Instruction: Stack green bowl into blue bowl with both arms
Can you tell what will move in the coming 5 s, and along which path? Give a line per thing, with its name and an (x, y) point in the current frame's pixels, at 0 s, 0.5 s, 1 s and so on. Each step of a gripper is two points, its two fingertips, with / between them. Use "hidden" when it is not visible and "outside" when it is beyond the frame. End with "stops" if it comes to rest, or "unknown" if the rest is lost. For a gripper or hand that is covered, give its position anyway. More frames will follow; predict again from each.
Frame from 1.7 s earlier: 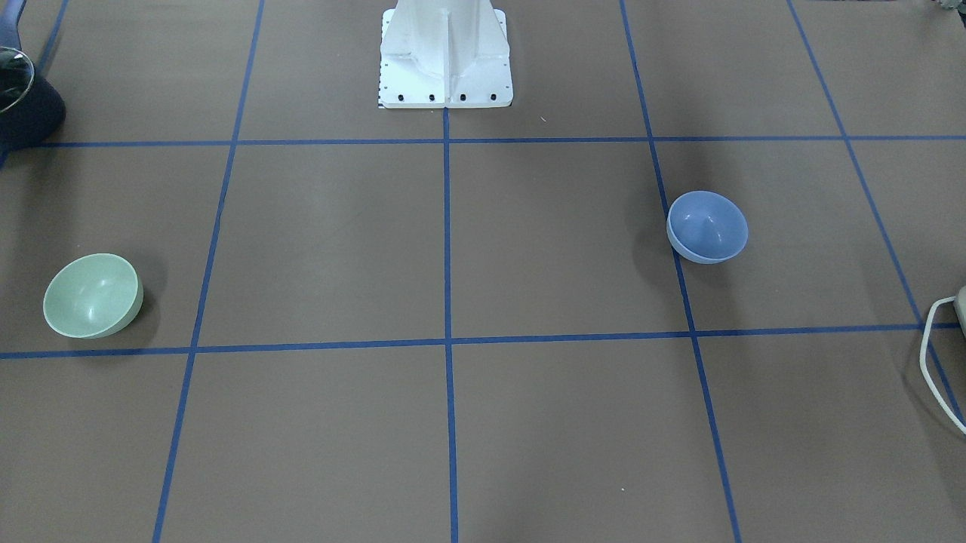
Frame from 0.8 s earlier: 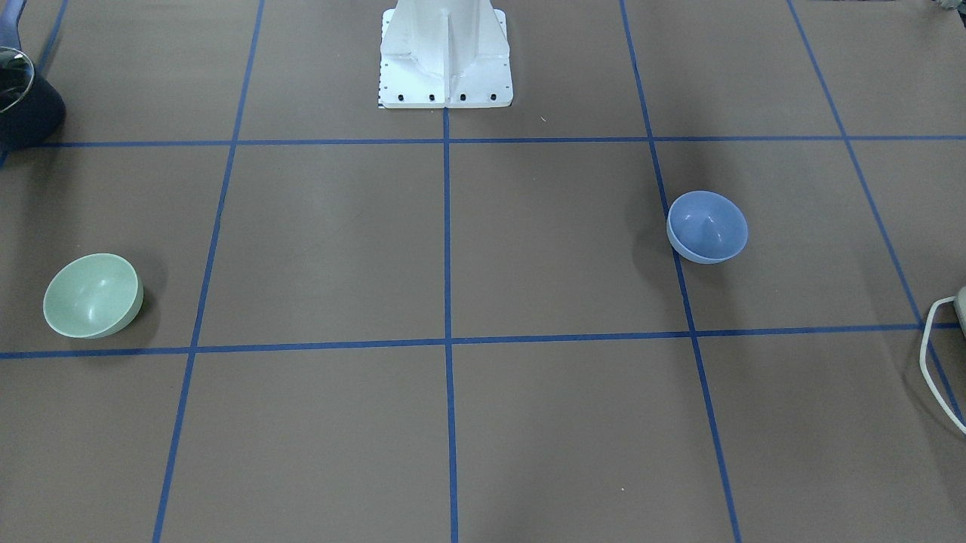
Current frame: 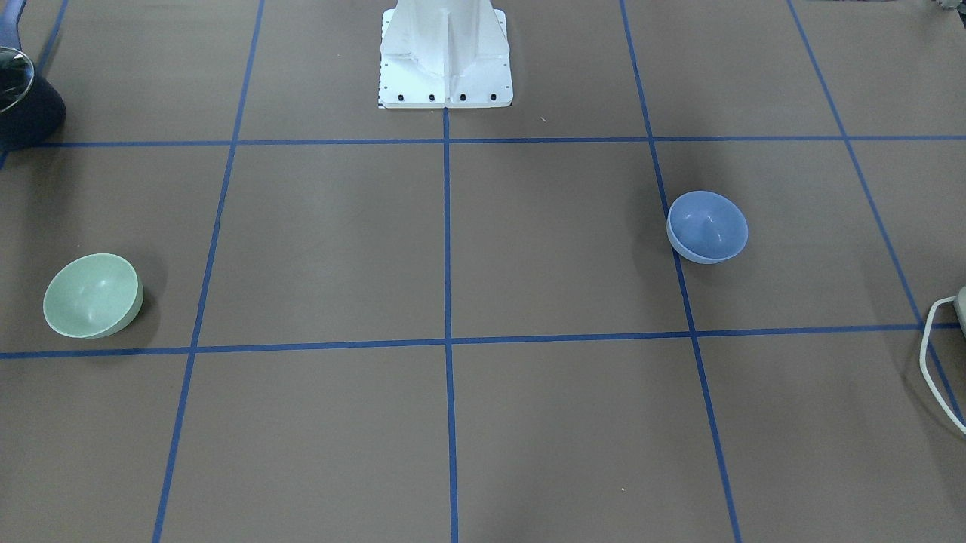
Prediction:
blue bowl: (706, 228) (706, 228) (706, 228) (706, 229) (702, 233) (699, 238) (673, 242) (580, 249) (480, 254) (464, 250) (448, 245)
robot's left gripper: outside outside (936, 244)/(880, 228) (812, 254)/(761, 241) (768, 254)/(726, 243) (736, 250)/(733, 249) (716, 248)/(714, 248) (618, 251)/(616, 251) (516, 252)/(514, 252) (490, 245)/(488, 245) (482, 243)/(480, 243)

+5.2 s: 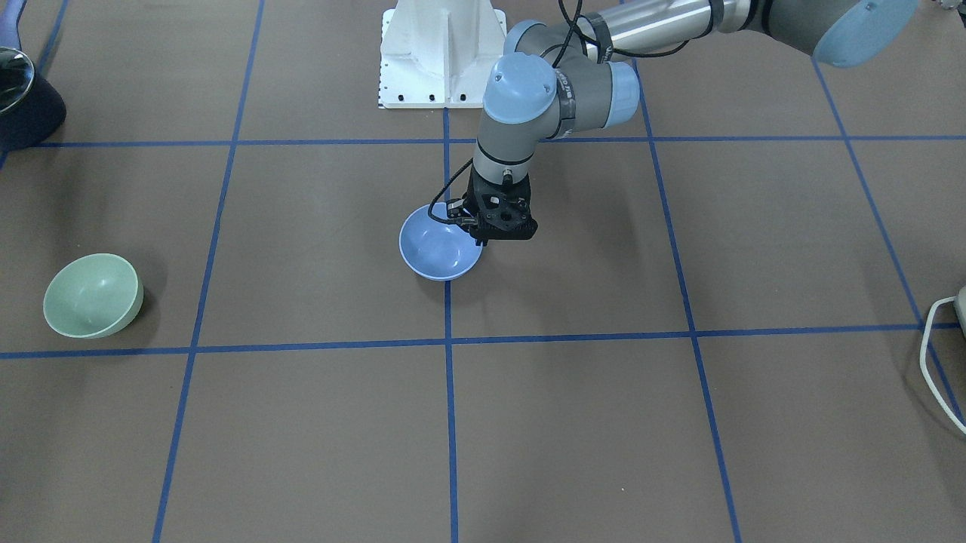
green bowl: (94, 296) (94, 296) (94, 296) (94, 296) (94, 296) (94, 296) (94, 296) (97, 296) (112, 296) (170, 287) (263, 272)
robot's left gripper: (481, 243)/(479, 243) (483, 243)/(477, 243) (512, 242)/(479, 239) (649, 249)/(592, 243) (902, 249)/(838, 235) outside outside outside outside outside outside
robot's right gripper: outside outside outside outside (29, 276)/outside (69, 292)/(3, 310) (72, 307)/(21, 322) (56, 315)/(52, 316) (65, 312)/(62, 312) (101, 309)/(98, 310) (202, 291)/(199, 291)

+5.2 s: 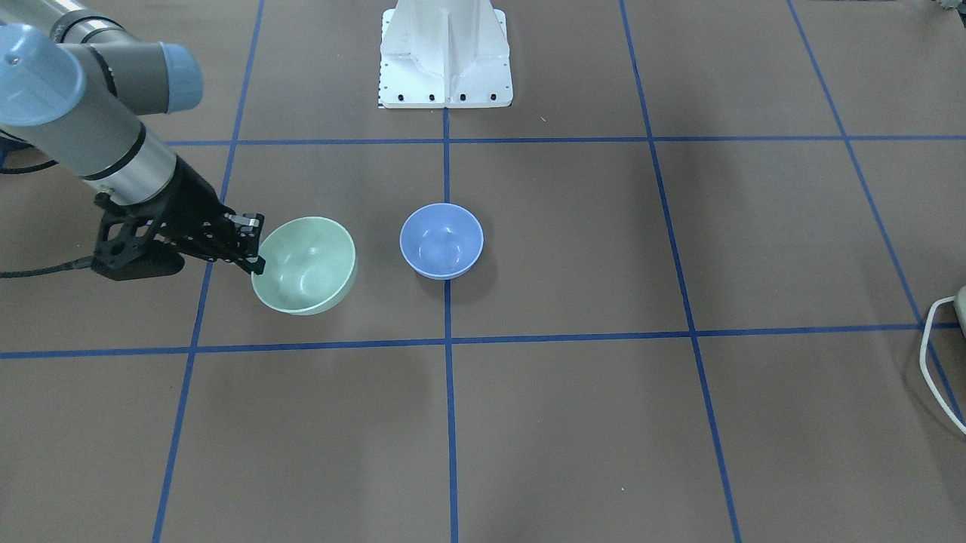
green bowl: (303, 265) (395, 237) (436, 228) (442, 233) stops
robot's right gripper: (259, 276)/(256, 276) (377, 236)/(374, 236) (403, 225)/(400, 225) (405, 229)/(403, 229) (412, 243)/(409, 243) (410, 243)/(407, 243) (409, 243)/(406, 242) (408, 243)/(405, 243) (415, 241)/(400, 241) (374, 268)/(315, 269) (161, 326)/(88, 336)

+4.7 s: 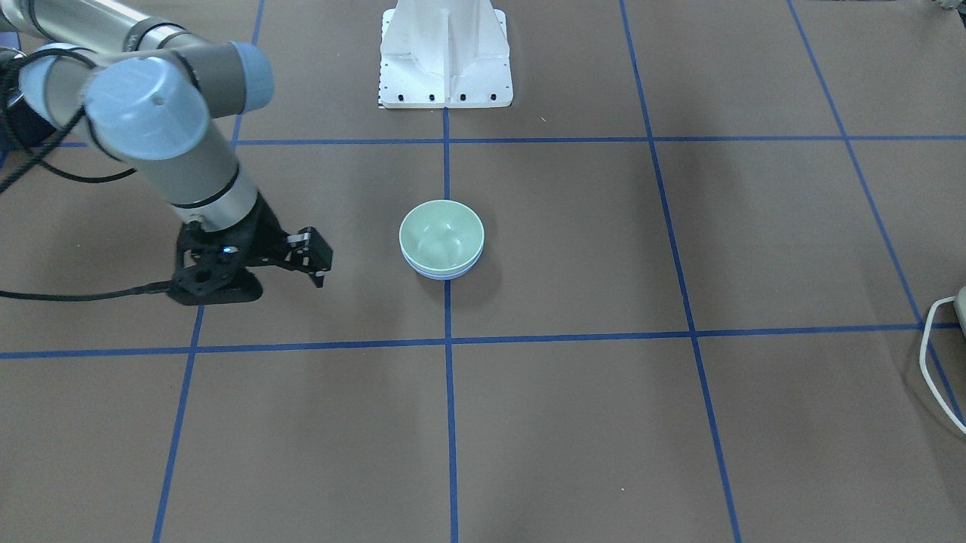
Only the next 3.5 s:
robot's right gripper: (322, 288)/(258, 291) (84, 334)/(6, 346) outside outside outside outside outside outside

